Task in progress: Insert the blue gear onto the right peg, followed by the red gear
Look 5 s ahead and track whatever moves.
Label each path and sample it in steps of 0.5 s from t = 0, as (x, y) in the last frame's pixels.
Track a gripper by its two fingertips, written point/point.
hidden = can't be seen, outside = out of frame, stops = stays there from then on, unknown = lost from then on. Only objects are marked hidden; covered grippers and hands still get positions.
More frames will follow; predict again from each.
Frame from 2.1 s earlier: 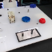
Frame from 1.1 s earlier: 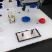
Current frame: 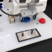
blue gear: (26, 19) (26, 19) (28, 19) (29, 18) (30, 17) (31, 18) (32, 23) (33, 28) (34, 30) (34, 29) (34, 30)
robot gripper: (22, 22)/(34, 19) (23, 22)/(34, 20) (24, 22)/(33, 20) (25, 21)/(34, 19) (26, 20)/(36, 18) (27, 22)/(37, 20) (28, 27)/(38, 24) (28, 32)/(40, 29) (29, 34)/(40, 32) (28, 33)/(40, 30) (28, 33)/(40, 31)

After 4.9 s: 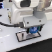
blue gear: (33, 30) (34, 29) (34, 30) (33, 30) (33, 31) (33, 33) (32, 34) (32, 33) stops
robot gripper: (28, 33)/(40, 31) (29, 33)/(40, 31) (28, 33)/(40, 31) (28, 34)/(40, 32) (28, 34)/(40, 32) (28, 37)/(39, 34) (28, 37)/(40, 34) (27, 33)/(43, 29) (29, 24)/(44, 22) (33, 20)/(47, 18) (36, 19)/(49, 17)

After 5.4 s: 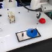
red gear: (42, 21) (42, 21) (43, 21) (43, 20) (45, 17) (43, 16) (41, 17) (39, 21) (38, 26) (35, 28) (34, 29)
robot gripper: (39, 18)/(50, 16) (38, 22)/(49, 19) (38, 24)/(48, 21) (40, 22)/(47, 21) (42, 19)/(49, 17) (39, 19)/(47, 17) (36, 19)/(45, 18) (35, 24)/(44, 22) (34, 29)/(43, 27) (31, 31)/(40, 29) (29, 32)/(38, 30)

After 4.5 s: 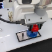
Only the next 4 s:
red gear: (35, 28) (34, 29) (34, 29) (34, 29) (34, 29) (35, 28) (34, 29) (33, 31) (33, 32)
robot gripper: (31, 31)/(39, 29) (29, 32)/(38, 30) (30, 32)/(38, 30) (30, 32)/(39, 30) (30, 32)/(39, 30) (30, 31)/(39, 29) (29, 32)/(38, 30) (29, 33)/(38, 31) (29, 34)/(39, 32)

